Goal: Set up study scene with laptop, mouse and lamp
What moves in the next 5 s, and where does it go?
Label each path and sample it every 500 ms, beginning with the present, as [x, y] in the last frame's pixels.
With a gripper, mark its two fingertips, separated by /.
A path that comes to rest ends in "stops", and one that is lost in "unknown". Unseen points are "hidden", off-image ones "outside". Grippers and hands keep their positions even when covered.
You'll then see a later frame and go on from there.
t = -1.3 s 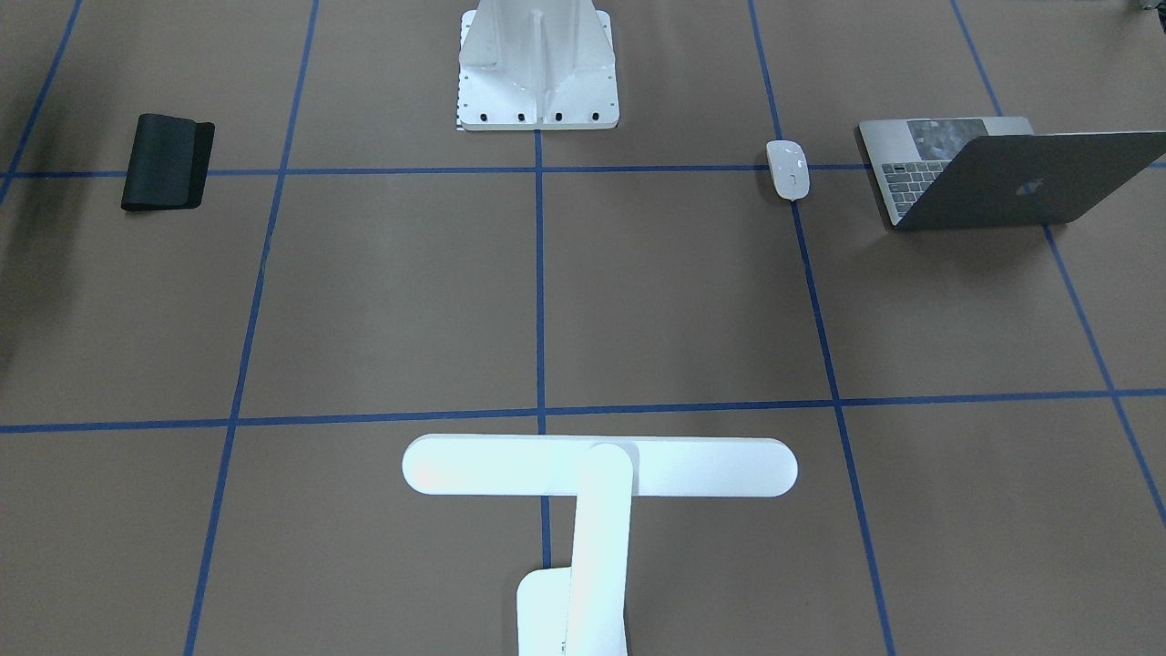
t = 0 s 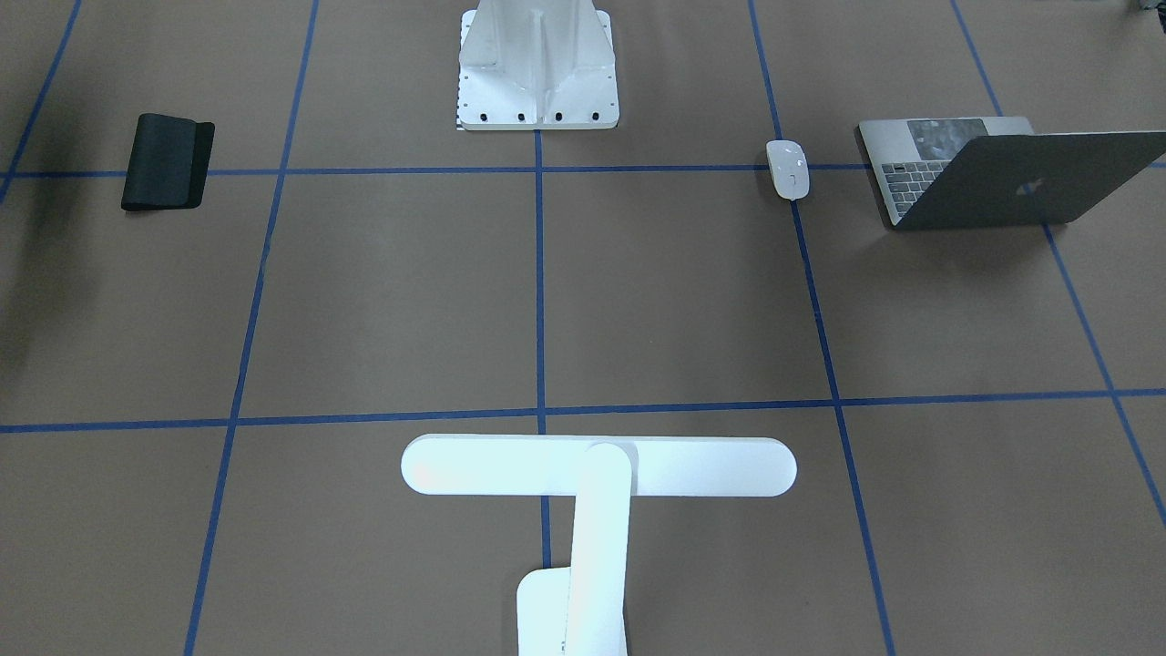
robot's left gripper: outside outside outside [1154, 85]/[1152, 131] [1101, 111]/[1096, 158] [1095, 121]/[1090, 169] [1092, 124]/[1086, 171] [1087, 125]/[1080, 170] [1074, 134]/[1069, 165] [1066, 152]/[1066, 156] [1043, 145]/[1043, 148]
robot's right gripper: outside outside outside outside [0, 218]/outside stops

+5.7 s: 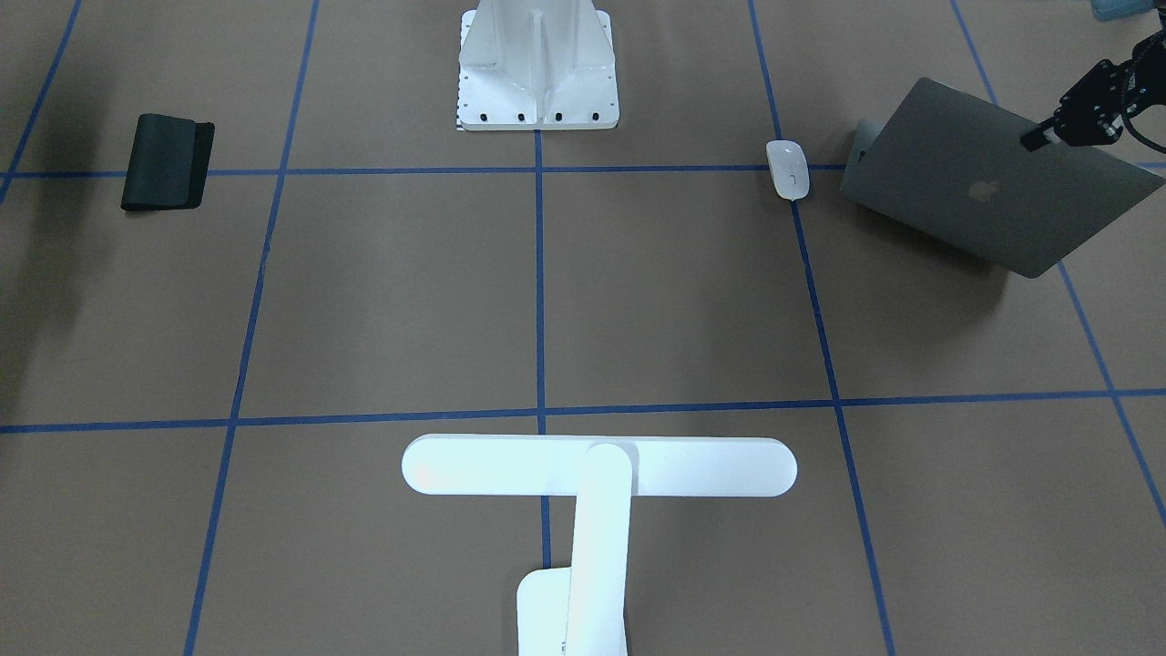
grey laptop: [993, 179] [962, 190] [930, 202] [859, 224] [780, 247] [708, 298] [651, 364] [607, 388] [583, 410] [563, 431] [562, 440]
robot's left gripper: [1020, 147]/[1020, 149] [999, 160]/[999, 162] [969, 164]/[969, 167] [885, 174]/[885, 178] [796, 194]/[795, 198] [715, 275]/[714, 280] [666, 340]/[665, 345] [614, 391]/[614, 395] [571, 416]/[571, 420] [553, 446]/[553, 450] [554, 462]/[554, 466]

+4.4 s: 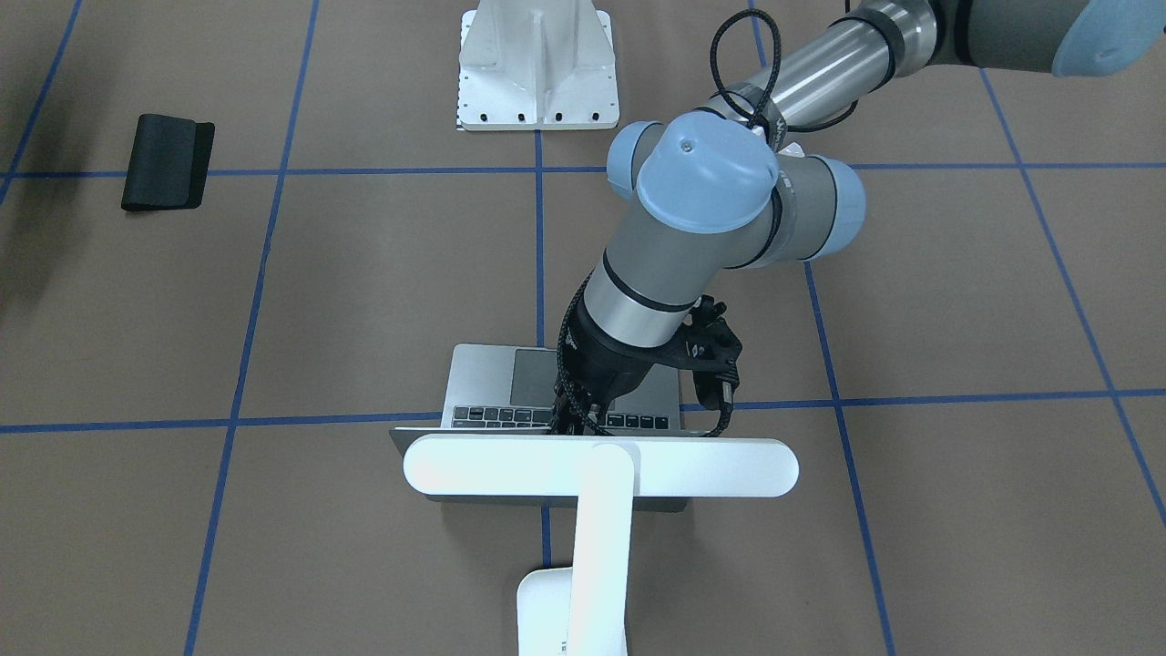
grey laptop: [563, 430] [562, 439] [562, 448] stops
robot's left gripper: [554, 442]/[554, 446] [553, 461]/[553, 465] [563, 464]/[563, 469] [588, 429]/[585, 456] [645, 336]/[641, 372] [736, 274]/[725, 302] [869, 276]/[847, 296] [994, 278]/[951, 290] [1049, 261]/[994, 261] [1057, 246]/[1002, 242] [1061, 239]/[1005, 234]
robot's right gripper: outside outside outside outside outside outside outside outside [16, 191]/outside [66, 175]/[20, 186] [118, 160]/[72, 174]

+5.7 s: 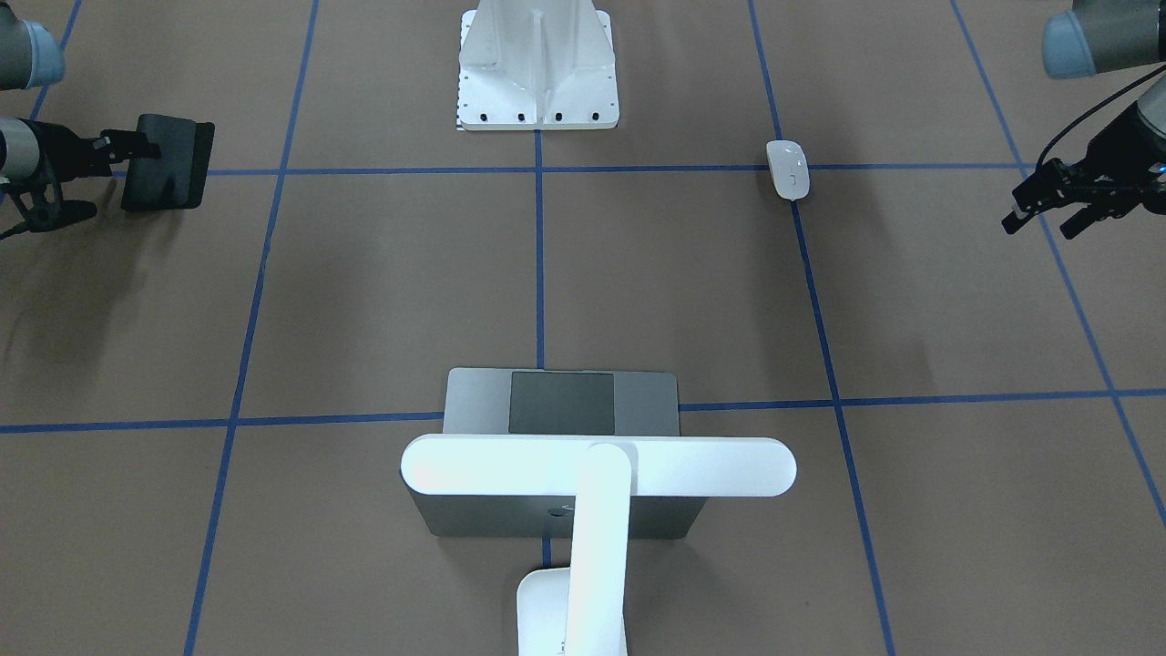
black mouse pad: [168, 162] [170, 162] [179, 160] [198, 156] [187, 177] [176, 198] [185, 247] [212, 288] [241, 326] [266, 356] [289, 381]
robot's right gripper: [158, 154]/[113, 170] [177, 157]/[131, 171] [183, 161]/[143, 173] [175, 167]/[171, 168] [170, 167]/[169, 167] [149, 183]/[149, 183] [163, 221]/[163, 221] [185, 282]/[184, 282] [230, 313]/[229, 313] [248, 331]/[247, 331] [259, 349]/[258, 349]

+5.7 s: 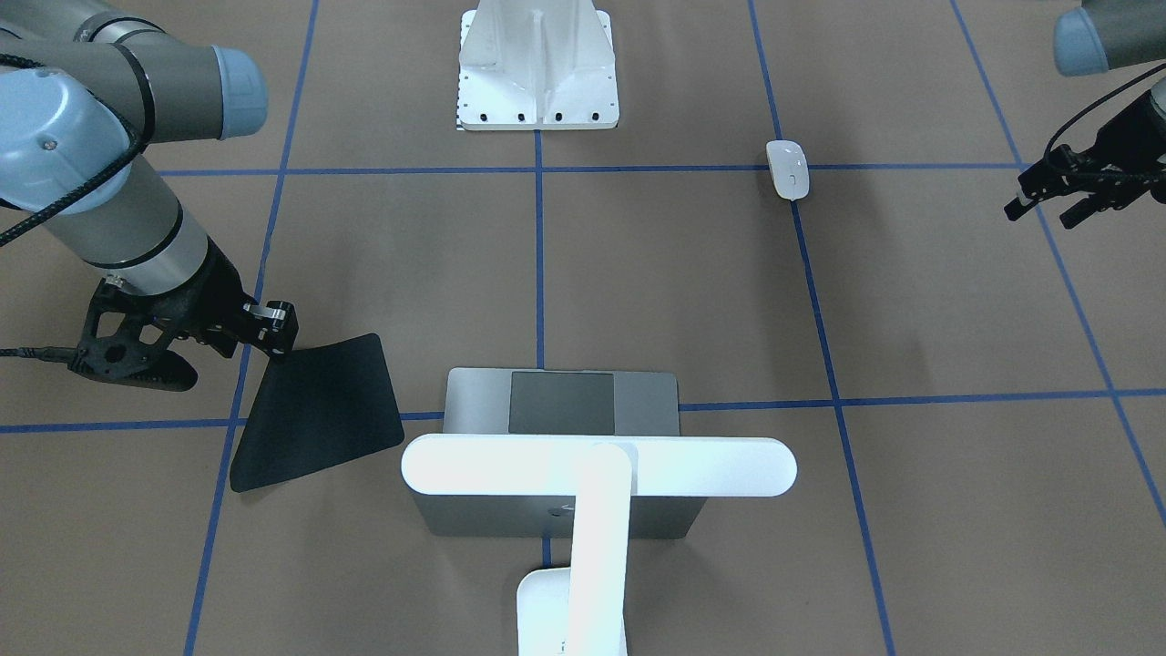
robot's left gripper: [1064, 225]/[1011, 218] [1061, 232]/[1009, 231] [989, 231]/[937, 234] [898, 202]/[844, 207] [849, 182]/[793, 187] [817, 168]/[763, 170] [813, 162]/[760, 163] [820, 166]/[767, 167] [814, 169]/[766, 170] [802, 169]/[768, 169] [773, 169]/[738, 166]
robot's right gripper: [286, 355]/[222, 348] [261, 355]/[181, 349] [180, 338]/[99, 341] [83, 318]/outside [36, 300]/outside [27, 294]/outside [25, 294]/outside [25, 294]/outside [25, 294]/outside [24, 295]/outside [17, 295]/outside

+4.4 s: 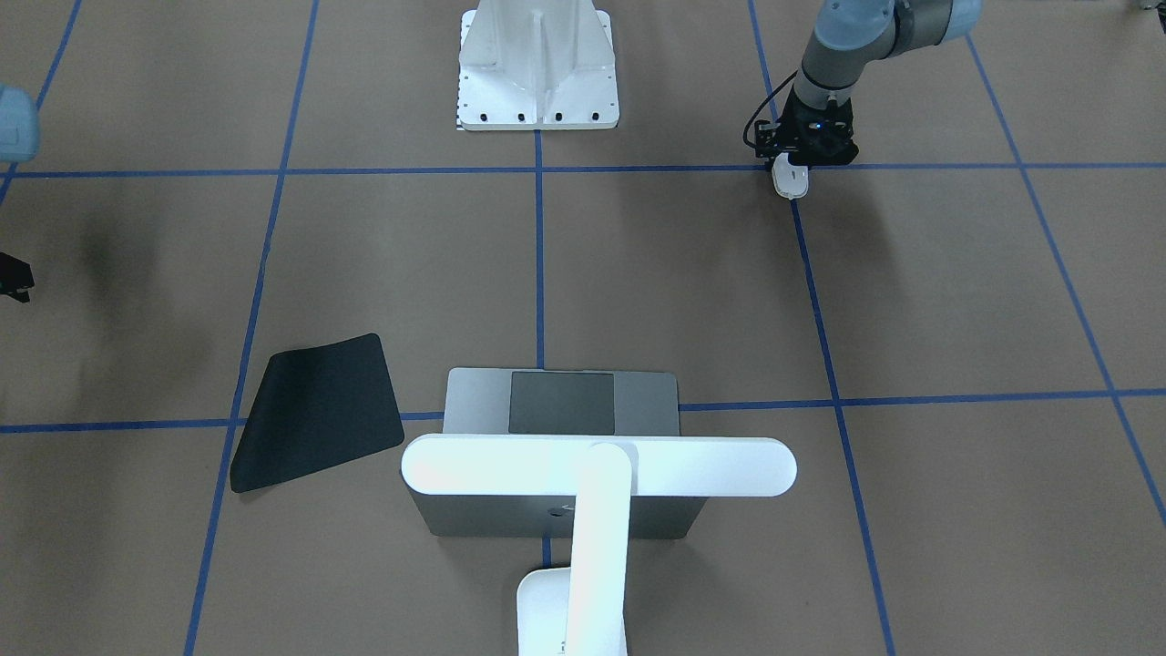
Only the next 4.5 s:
white computer mouse: [789, 171] [774, 166] [726, 178] [667, 187] [605, 201] [534, 233] [453, 270] [417, 284] [392, 294] [366, 303]
robot's left gripper: [803, 170]/[769, 170] [778, 168]/[743, 166] [736, 181]/[699, 178] [677, 178]/[638, 174] [622, 201]/[581, 200] [550, 234]/[507, 235] [475, 270]/[430, 272] [419, 298]/[372, 301] [397, 311]/[351, 313] [386, 309]/[341, 311]
robot's right gripper: [24, 295]/outside [19, 295]/outside outside outside outside outside outside outside outside outside

